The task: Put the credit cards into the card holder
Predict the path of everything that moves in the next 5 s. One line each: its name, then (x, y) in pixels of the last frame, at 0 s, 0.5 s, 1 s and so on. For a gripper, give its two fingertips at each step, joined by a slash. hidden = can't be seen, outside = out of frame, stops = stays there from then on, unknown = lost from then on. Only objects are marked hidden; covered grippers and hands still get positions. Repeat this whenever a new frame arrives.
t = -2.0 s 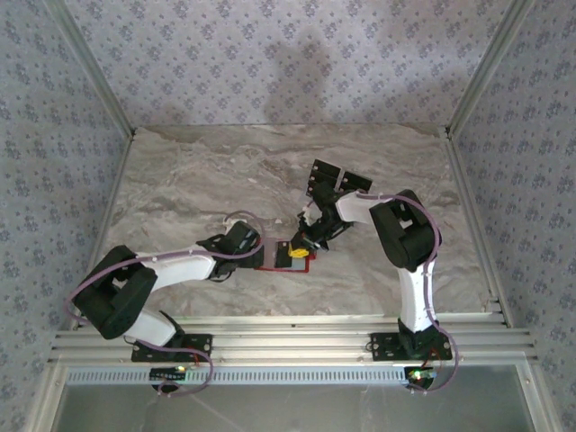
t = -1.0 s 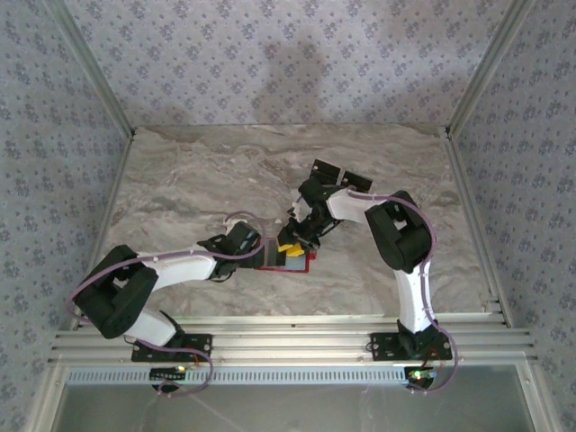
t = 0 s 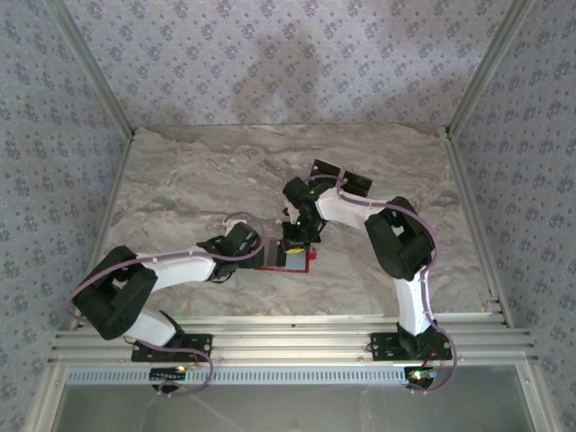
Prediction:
red card holder: (283, 255) (283, 255) (283, 255) (283, 255) (290, 252) stops

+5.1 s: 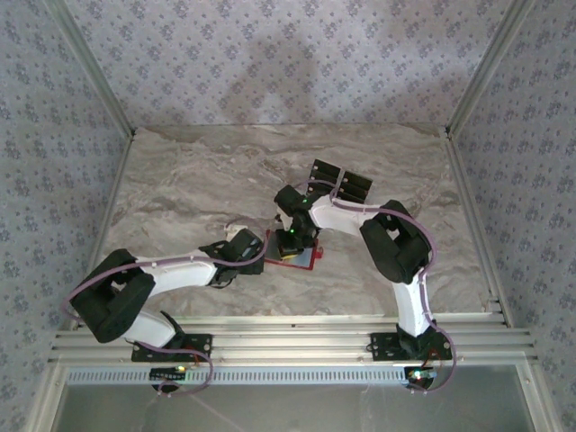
red card holder: (290, 250) (288, 247) (287, 246) (287, 246) (286, 246) (285, 246) (282, 246) stops
black credit card: (276, 247) (274, 244) (274, 244) (273, 244) (273, 244) (271, 244) (268, 244) (268, 246) stops
robot's left gripper: (225, 257)/(255, 258) (225, 257)/(256, 258) (225, 256)/(256, 257) (223, 238)/(255, 237) (220, 243)/(251, 243) (219, 250)/(249, 250) (221, 250)/(252, 250) (222, 254)/(252, 254) (225, 246)/(257, 247) (226, 249)/(257, 250) (230, 246)/(261, 247)
robot's right gripper: (284, 256)/(285, 256) (278, 254)/(279, 254) (281, 247)/(288, 247) (291, 237)/(299, 238) (285, 251)/(286, 251) (283, 251)/(285, 251) (277, 252)/(279, 251) (276, 250)/(280, 250) (281, 230)/(291, 229) (285, 235)/(296, 232) (275, 242)/(285, 241)

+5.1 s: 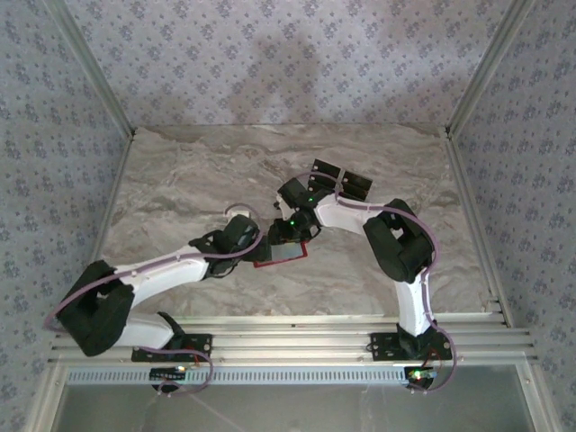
robot's left gripper: (232, 243)/(263, 243) (242, 243)/(272, 245) (245, 248)/(275, 251) (244, 248)/(274, 251) (243, 252)/(273, 255) (242, 252)/(272, 255) (242, 252)/(272, 255) (237, 249)/(268, 251) (225, 246)/(256, 247) stops
robot's right gripper: (273, 243)/(284, 242) (271, 242)/(282, 242) (270, 240)/(281, 241) (270, 240)/(280, 241) (270, 240)/(280, 241) (278, 234)/(289, 235) (276, 239)/(287, 240) (269, 239)/(280, 241) (249, 243)/(260, 244) (262, 233)/(274, 232) (296, 237)/(310, 232)

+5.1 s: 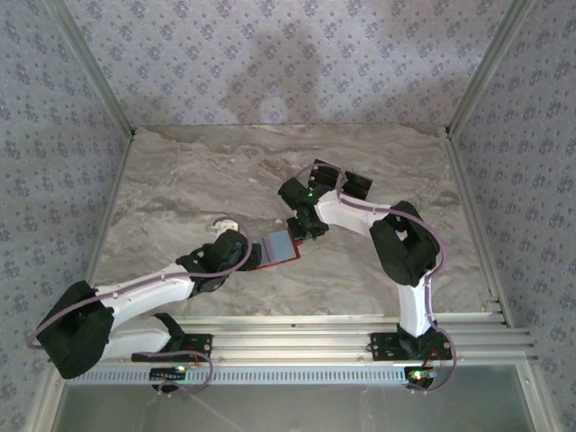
red card holder: (272, 250) (275, 251) (280, 252) (284, 254) stops
black credit card: (258, 252) (262, 251) (266, 250) (272, 253) stops
black credit card: hidden hidden hidden hidden (346, 211) (346, 211) (345, 211) (343, 211) (338, 211) (327, 220) (313, 230)
robot's left gripper: (223, 248)/(254, 248) (227, 248)/(258, 248) (229, 250)/(260, 251) (234, 249)/(264, 251) (236, 244)/(267, 245) stops
robot's right gripper: (299, 236)/(311, 233) (315, 246)/(316, 246) (316, 250)/(317, 250) (320, 231)/(332, 233) (341, 194)/(355, 192) (341, 201)/(352, 196) (342, 209)/(351, 202) (347, 212)/(352, 207) (347, 210)/(348, 209) (342, 204)/(342, 204) (320, 217)/(320, 217)

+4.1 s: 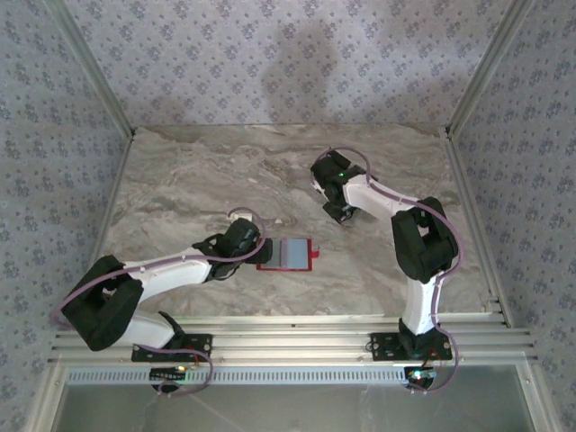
black credit card: (337, 212) (324, 222) (310, 232) (299, 239) (291, 243) (289, 245) (289, 248) (287, 249) (287, 251) stops
robot's right gripper: (347, 209)/(348, 208) (339, 201)/(339, 201) (316, 230)/(316, 230) (300, 238)/(300, 238) (294, 245)/(294, 245) (293, 249)/(294, 249) (292, 250)/(293, 250) (292, 252)/(293, 252) (291, 253)/(291, 253) stops

